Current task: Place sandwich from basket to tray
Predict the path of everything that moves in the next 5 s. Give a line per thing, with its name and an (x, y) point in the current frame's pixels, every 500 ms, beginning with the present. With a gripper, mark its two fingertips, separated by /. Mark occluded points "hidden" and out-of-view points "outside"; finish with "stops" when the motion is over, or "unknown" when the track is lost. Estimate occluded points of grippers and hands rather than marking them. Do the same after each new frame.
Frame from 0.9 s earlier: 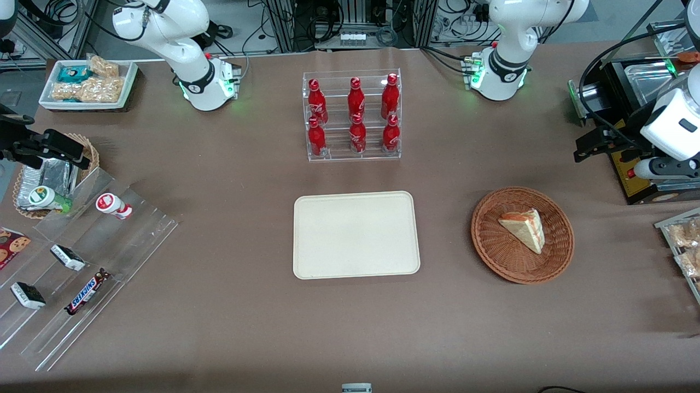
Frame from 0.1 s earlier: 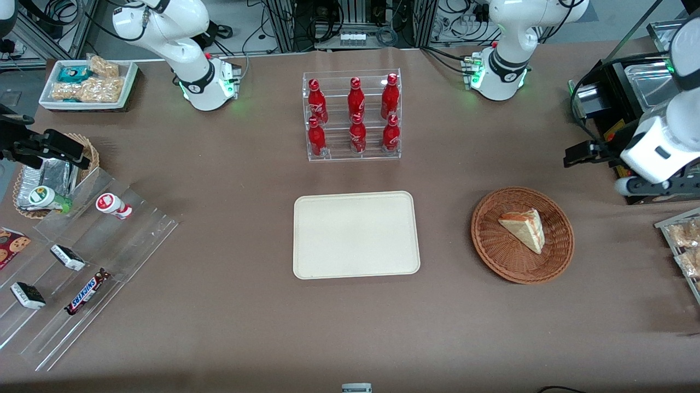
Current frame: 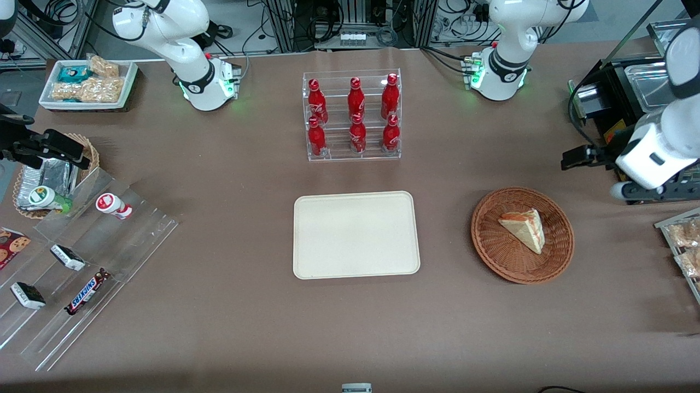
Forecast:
triangular sandwich: (525, 229) (525, 229) (525, 229) (525, 229) (525, 229) (527, 236) (473, 238) (429, 234) (388, 230) (355, 227) (355, 227)
gripper: (565, 166)/(605, 166) (543, 205)/(578, 204) (527, 220)/(558, 212) (527, 230)/(546, 208) (522, 231)/(534, 208) (532, 233)/(535, 226) (481, 233)/(484, 230) (391, 222)/(394, 221) (355, 215)/(358, 215) (354, 214)/(358, 213) (346, 219)/(367, 214)

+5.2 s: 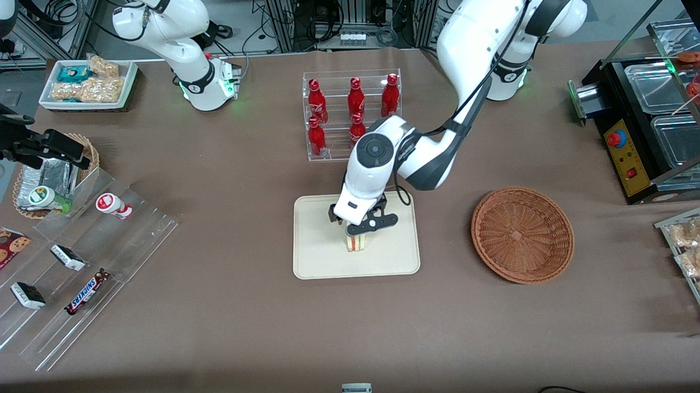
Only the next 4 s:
gripper: (341, 222)/(369, 215) (372, 215)/(405, 203) (417, 216)/(452, 204) (469, 218)/(506, 208) (545, 198)/(583, 194) (570, 164)/(610, 161) (586, 150)/(632, 154) (580, 151)/(626, 157) (579, 149)/(624, 154)

